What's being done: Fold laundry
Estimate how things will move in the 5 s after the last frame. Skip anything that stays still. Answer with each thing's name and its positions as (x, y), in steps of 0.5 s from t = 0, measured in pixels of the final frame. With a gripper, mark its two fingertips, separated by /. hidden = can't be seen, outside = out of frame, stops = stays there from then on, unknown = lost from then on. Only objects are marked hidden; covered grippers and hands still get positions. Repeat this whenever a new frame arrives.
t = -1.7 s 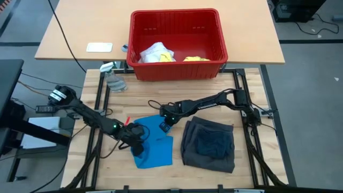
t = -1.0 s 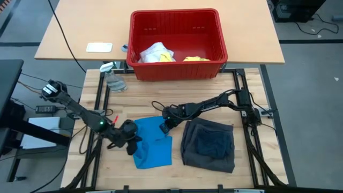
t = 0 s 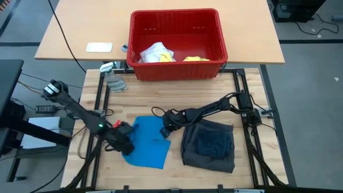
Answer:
bright blue cloth: (147, 142) (151, 138) (154, 134) (157, 131) stops
robot's left gripper: (132, 142)/(132, 142) (134, 139)/(134, 139) (136, 136)/(136, 136) (135, 139)/(135, 139) (139, 151)/(139, 154) (142, 150)/(139, 159) (142, 153)/(140, 157) (136, 161)/(135, 161) (136, 137)/(136, 137) (133, 116)/(134, 117) (136, 111)/(140, 114)
robot's right gripper: (167, 128)/(167, 128) (167, 126)/(167, 126) (162, 132)/(162, 132) (170, 119)/(170, 118) (167, 139)/(167, 136) (177, 157)/(175, 149) (175, 156)/(174, 151) (173, 160)/(173, 159) (167, 131)/(167, 131) (169, 113)/(170, 112) (166, 120)/(169, 117)

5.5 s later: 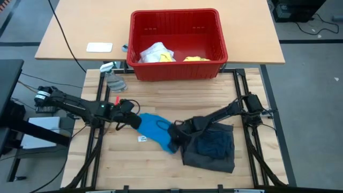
bright blue cloth: (157, 132) (158, 133) (159, 133) (159, 132) (160, 130) (161, 128) (160, 125) (159, 126) (160, 124) (155, 96) (151, 120)
robot's left gripper: (135, 114)/(139, 116) (136, 125)/(139, 127) (135, 137)/(139, 139) (137, 122)/(140, 125) (137, 120)/(141, 121) (139, 121)/(145, 121) (144, 113)/(148, 114) (143, 113)/(147, 114) (150, 111)/(150, 111) (151, 94)/(152, 94) (146, 121)/(146, 121)
robot's right gripper: (171, 147)/(172, 145) (162, 130)/(164, 129) (170, 135)/(171, 134) (161, 143)/(162, 142) (159, 115)/(161, 113) (158, 112)/(162, 106) (156, 114)/(160, 109) (156, 114)/(160, 111) (156, 111)/(157, 111) (155, 87)/(155, 87) (158, 116)/(159, 116)

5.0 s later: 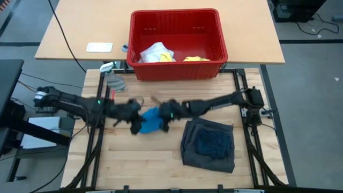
bright blue cloth: (151, 120) (159, 137) (159, 137) (160, 136) (160, 135) (161, 136) (174, 135) (204, 132) (212, 140) (210, 142) (210, 142)
robot's left gripper: (146, 121)/(146, 121) (148, 133)/(149, 134) (153, 126)/(155, 128) (144, 129)/(148, 135) (146, 133)/(152, 137) (151, 138)/(152, 140) (162, 138)/(162, 138) (196, 126)/(196, 126) (201, 139)/(201, 140) (196, 136)/(198, 140) (202, 136)/(202, 142)
robot's right gripper: (158, 116)/(159, 116) (163, 136)/(164, 136) (166, 133)/(170, 130) (169, 136)/(178, 132) (164, 136)/(174, 133) (162, 137)/(164, 136) (171, 139)/(171, 138) (208, 132)/(208, 131) (217, 143)/(218, 143) (213, 146)/(217, 145) (215, 143)/(221, 141)

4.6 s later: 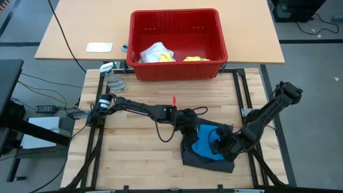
bright blue cloth: (210, 142) (210, 142) (209, 142) (208, 142) (211, 140) (221, 136) stops
dark gray garment: (208, 145) (208, 145) (208, 145) (208, 145) (210, 142) (220, 138) stops
navy cloth: (213, 143) (213, 143) (213, 143) (213, 143) (215, 141) (225, 136) stops
robot's left gripper: (197, 134)/(199, 138) (202, 139)/(202, 145) (199, 144)/(198, 150) (192, 135)/(192, 141) (189, 112)/(189, 119) (183, 94)/(185, 100) (168, 61)/(172, 65) (169, 74)/(171, 77) (169, 76)/(171, 79) (169, 75)/(171, 79) (170, 73)/(172, 77)
robot's right gripper: (213, 146)/(218, 144) (215, 143)/(221, 141) (209, 146)/(212, 142) (208, 145)/(211, 141) (205, 147)/(208, 144) (217, 142)/(220, 139) (213, 115)/(216, 110) (193, 63)/(197, 60) (181, 49)/(186, 46) (187, 64)/(192, 61) (191, 57)/(191, 56)

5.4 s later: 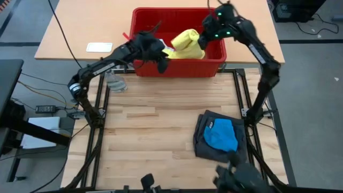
yellow cloth: (185, 47) (187, 64) (188, 80) (179, 106) (169, 105) (166, 114) (163, 129) (154, 125) (154, 121) (154, 116) (153, 113)
robot's left gripper: (168, 56)/(171, 60) (176, 67)/(179, 75) (172, 72)/(180, 83) (159, 87)/(160, 88) (148, 85)/(148, 85) (148, 133)/(148, 134) (139, 121)/(139, 122) (133, 103)/(133, 103) (139, 90)/(139, 90) (142, 74)/(142, 74) (135, 69)/(135, 70)
robot's right gripper: (195, 38)/(195, 38) (197, 50)/(197, 50) (190, 77)/(190, 76) (184, 76)/(184, 75) (178, 89)/(178, 88) (177, 124)/(177, 123) (168, 115)/(168, 114) (180, 102)/(182, 99) (183, 92)/(184, 91) (185, 55)/(185, 55) (169, 74)/(170, 73)

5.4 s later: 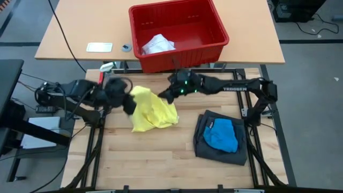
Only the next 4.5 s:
yellow cloth: (153, 110) (152, 118) (152, 124) (154, 116) (158, 100) (157, 119) (158, 121) (147, 121) (143, 131) (146, 129)
robot's left gripper: (134, 97)/(134, 97) (138, 116)/(138, 117) (142, 119)/(142, 119) (145, 95)/(145, 95) (131, 64)/(135, 70) (145, 98)/(147, 105) (149, 104)/(149, 111) (126, 135)/(126, 135) (119, 144)/(119, 144) (125, 135)/(125, 135)
robot's right gripper: (158, 96)/(159, 95) (155, 119)/(157, 117) (154, 126)/(159, 121) (156, 94)/(156, 94) (159, 64)/(159, 64) (156, 111)/(156, 111) (157, 113)/(157, 113) (163, 121)/(164, 114) (155, 137)/(156, 128) (148, 144)/(149, 137)

